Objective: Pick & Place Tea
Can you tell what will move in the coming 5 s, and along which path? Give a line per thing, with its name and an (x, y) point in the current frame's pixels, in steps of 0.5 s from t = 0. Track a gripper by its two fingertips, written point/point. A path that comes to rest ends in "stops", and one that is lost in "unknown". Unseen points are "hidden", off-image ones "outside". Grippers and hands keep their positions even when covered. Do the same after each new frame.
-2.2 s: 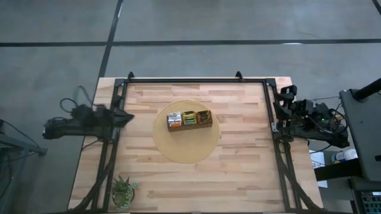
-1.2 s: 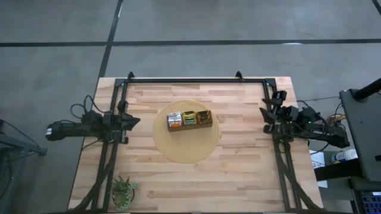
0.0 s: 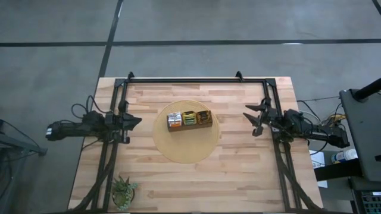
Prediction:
robot's right gripper: (243, 113)/(245, 106) (241, 116)/(243, 110) (241, 116)/(242, 110) (241, 114)/(243, 108) (243, 109)/(246, 103) (243, 108)/(246, 103) (242, 128)/(241, 120) stops

